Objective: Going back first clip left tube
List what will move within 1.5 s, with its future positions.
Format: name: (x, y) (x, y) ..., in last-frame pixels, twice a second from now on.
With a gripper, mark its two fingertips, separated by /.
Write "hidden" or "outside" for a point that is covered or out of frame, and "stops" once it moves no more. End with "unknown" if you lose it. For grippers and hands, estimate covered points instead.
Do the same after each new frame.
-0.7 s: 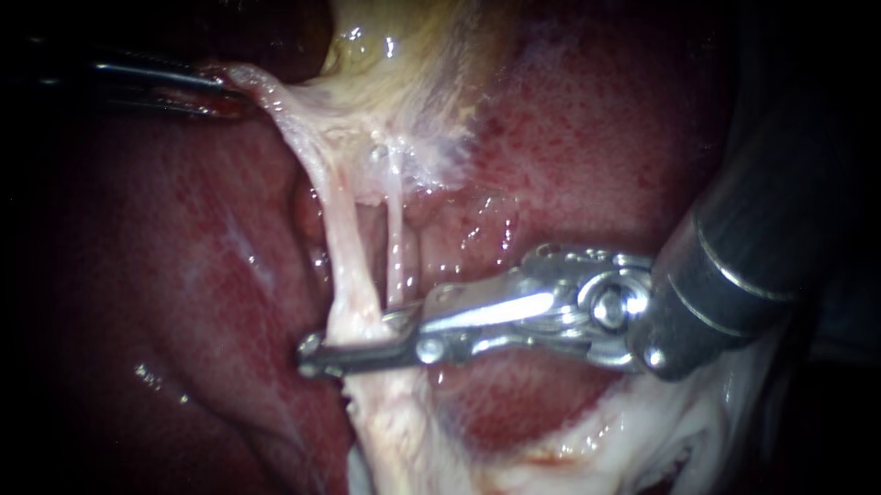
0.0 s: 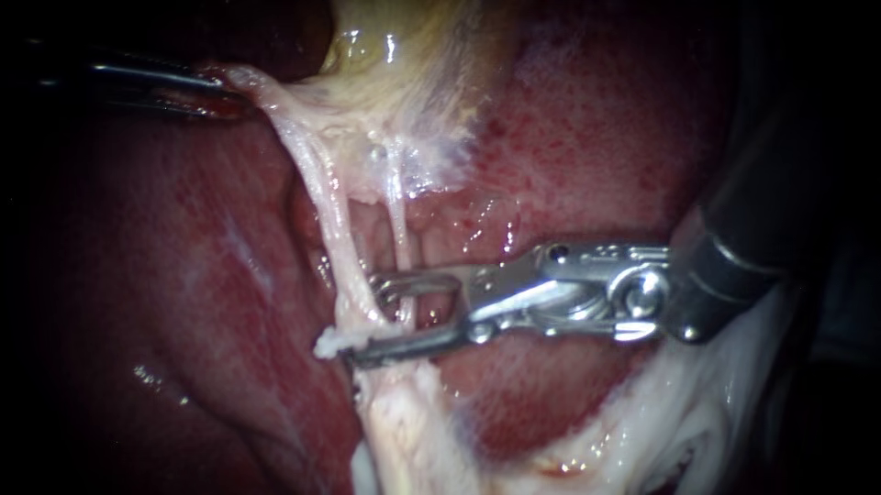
white surgical clip: (357, 338) (356, 340) (366, 347) (385, 360)
gallbladder with two tubes: (388, 121) (388, 122) (396, 126) (412, 133)
left gripper: (245, 85)/(251, 107) (246, 86)/(252, 109) (265, 98)/(270, 121) (301, 128)/(304, 150)
right gripper: (372, 285)/(344, 357) (488, 252)/(486, 341) (540, 235)/(542, 327) (542, 238)/(544, 330)

